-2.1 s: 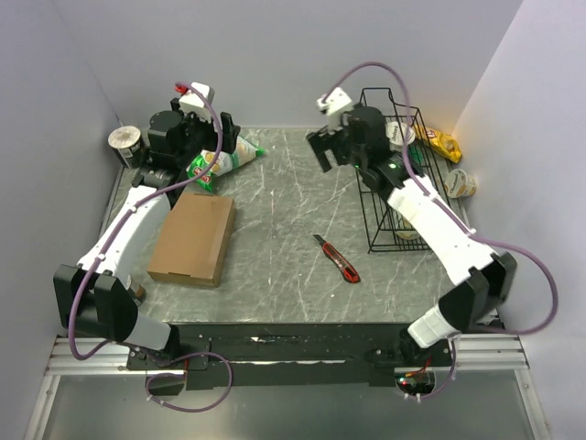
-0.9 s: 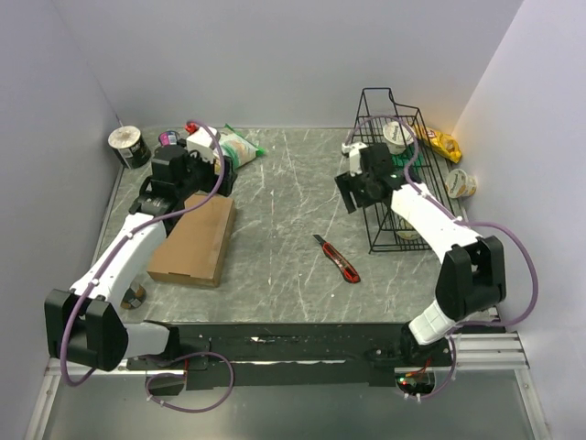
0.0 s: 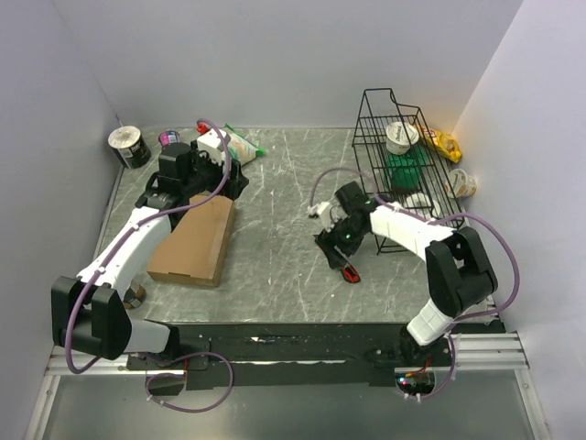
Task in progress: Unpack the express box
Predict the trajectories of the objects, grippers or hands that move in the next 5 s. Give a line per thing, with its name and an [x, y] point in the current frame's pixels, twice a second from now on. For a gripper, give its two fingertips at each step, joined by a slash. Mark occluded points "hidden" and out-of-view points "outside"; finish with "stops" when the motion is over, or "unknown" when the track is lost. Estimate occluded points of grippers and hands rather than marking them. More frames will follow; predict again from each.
red and black utility knife: [338, 260] [338, 260] [338, 257] [329, 228] [306, 185] [303, 175] [303, 171] [300, 160] [289, 143] [286, 137] [288, 137]
robot's left gripper: [223, 167]/[248, 180] [228, 167]/[253, 181] [228, 167]/[253, 181] [250, 162]/[270, 177] [266, 160]/[280, 178] [287, 164]/[299, 180] [295, 170]/[301, 179] [292, 162]/[294, 164] [275, 135]/[276, 137] [280, 137]/[280, 139] [282, 136]/[282, 138]
robot's right gripper: [332, 267]/[342, 253] [339, 271]/[349, 258] [342, 270]/[347, 262] [334, 228]/[337, 219] [319, 189]/[319, 179] [306, 180]/[306, 171] [303, 177]/[303, 168] [306, 178]/[309, 154] [328, 126]/[334, 110] [306, 139]/[305, 132] [300, 135]/[300, 134]

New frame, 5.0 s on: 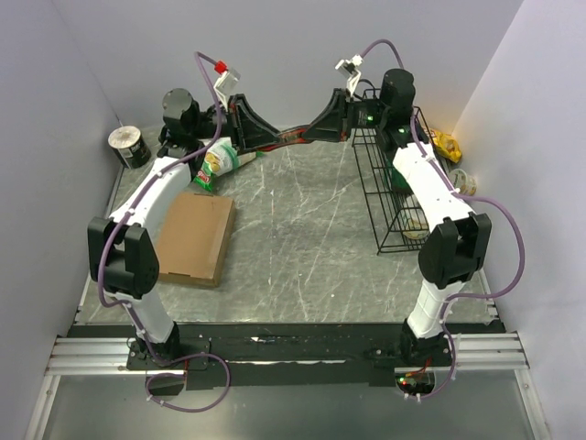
red and black utility knife: [287, 137] [300, 132] [290, 169] [292, 159] [293, 150] [289, 128] [297, 115] [303, 111] [306, 114] [307, 127] [307, 130]
robot's left gripper: [282, 136]/[282, 138] [269, 135]/[276, 154] [270, 141]/[275, 162] [273, 149]/[276, 169] [284, 160]/[284, 169] [288, 153]/[288, 156] [303, 143]/[303, 145] [304, 142]/[304, 145] [304, 143]/[304, 146] [304, 155]/[304, 158] [304, 158]/[304, 161]
robot's right gripper: [300, 135]/[300, 134] [313, 132]/[314, 127] [302, 167]/[302, 162] [300, 155]/[301, 151] [298, 150]/[299, 146] [306, 139]/[312, 123] [301, 134]/[306, 119] [294, 130]/[300, 114] [297, 135]/[302, 117] [294, 140]/[297, 123] [294, 144]/[297, 129]

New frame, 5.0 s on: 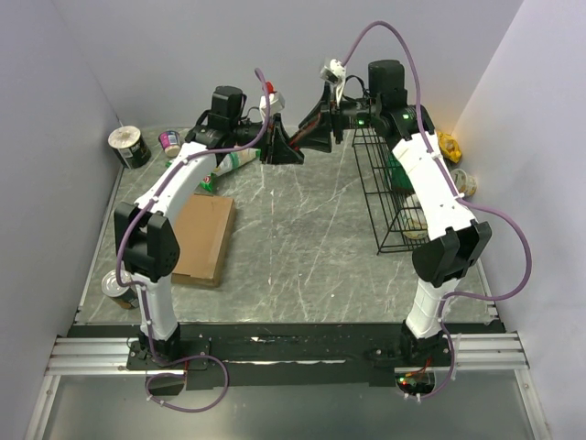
red and black utility knife: [307, 130] [307, 130] [307, 133] [308, 150] [309, 151] [313, 151] [315, 161] [317, 162] [326, 160] [324, 164] [324, 168]
brown cardboard box: [193, 239] [193, 239] [193, 239] [193, 239] [193, 239] [193, 239] [196, 239] [212, 241] [233, 243] stops
robot's left gripper: [304, 158]/[304, 161] [304, 158]/[304, 161] [304, 159]/[304, 162] [271, 145]/[278, 160] [195, 185]/[219, 190] [160, 198]/[187, 198] [158, 228]/[183, 221] [181, 239]/[201, 228] [186, 230]/[198, 228] [204, 256]/[208, 266] [241, 227]/[247, 242]
robot's right gripper: [294, 144]/[297, 128] [295, 145]/[298, 132] [297, 139]/[297, 136] [304, 149]/[306, 145] [312, 141]/[314, 138] [313, 144]/[317, 143] [313, 157]/[317, 155] [316, 156]/[320, 155] [321, 158]/[326, 157] [319, 161]/[324, 159] [321, 164]/[326, 162]

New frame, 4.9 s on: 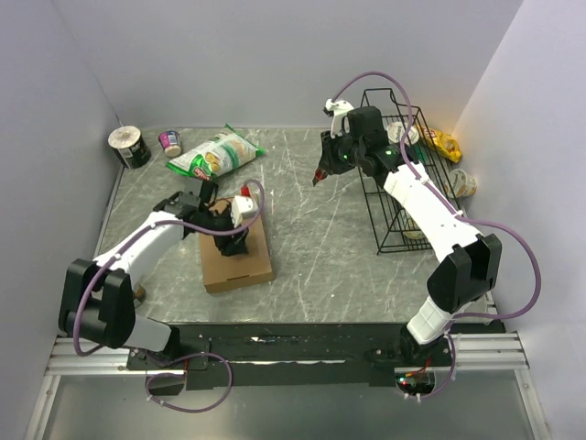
red and black utility knife: [325, 168] [315, 173] [319, 160] [321, 157] [315, 156] [295, 156] [277, 158] [270, 165] stops
brown cardboard box: [233, 243] [233, 243] [243, 240] [250, 236] [255, 234] stops
robot's left gripper: [244, 235]/[248, 251] [186, 232]/[193, 242] [211, 265]/[213, 276] [214, 243]/[219, 261] [231, 168]/[245, 178] [231, 182]/[244, 186] [231, 195]/[244, 196] stops
robot's right gripper: [321, 164]/[326, 162] [311, 169]/[315, 166] [315, 156]/[319, 153] [315, 160]/[320, 157] [315, 153]/[320, 151] [286, 135]/[291, 133] [271, 155]/[275, 152] [264, 164]/[269, 161] [266, 171]/[271, 168] [264, 165]/[269, 163] [262, 167]/[266, 165]

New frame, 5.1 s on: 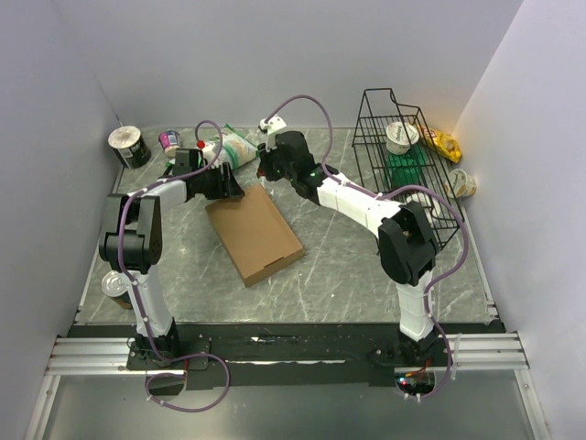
robot's right gripper: [261, 166]/[266, 163] [261, 169]/[266, 167] [261, 169]/[266, 166] [262, 166]/[267, 164] [261, 167]/[265, 165] [261, 167]/[266, 165] [262, 168]/[266, 165] [262, 169]/[266, 167] [263, 171]/[267, 169] [265, 173]/[270, 171] [267, 177]/[272, 174]

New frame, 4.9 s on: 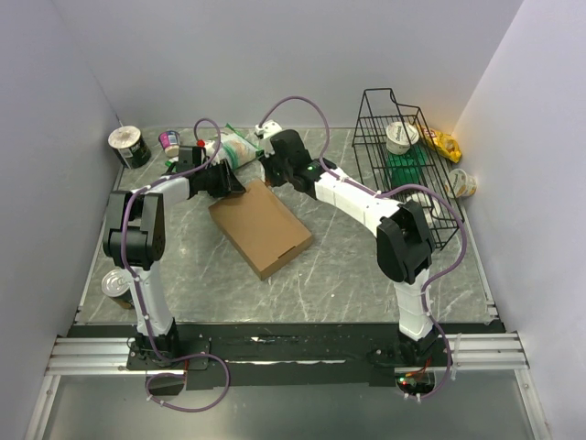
red and black utility knife: [270, 174] [273, 178] [278, 181] [286, 187] [291, 191] [295, 196] [302, 202] [301, 201] [295, 198] stops
robot's left gripper: [237, 192]/[243, 190] [237, 192]/[244, 190] [237, 192]/[244, 190] [239, 191]/[245, 189] [240, 190]/[246, 188] [241, 190]/[248, 188] [242, 189]/[249, 188] [235, 191]/[244, 190] [239, 179]/[248, 180] [261, 201]/[263, 201] [261, 203]/[262, 203]
robot's right gripper: [267, 176]/[272, 174] [269, 181]/[273, 178] [275, 185]/[279, 181] [282, 191]/[286, 188] [287, 195]/[291, 192] [293, 200]/[297, 197] [300, 207]/[305, 204] [299, 206]/[303, 202] [291, 201]/[294, 197] stops

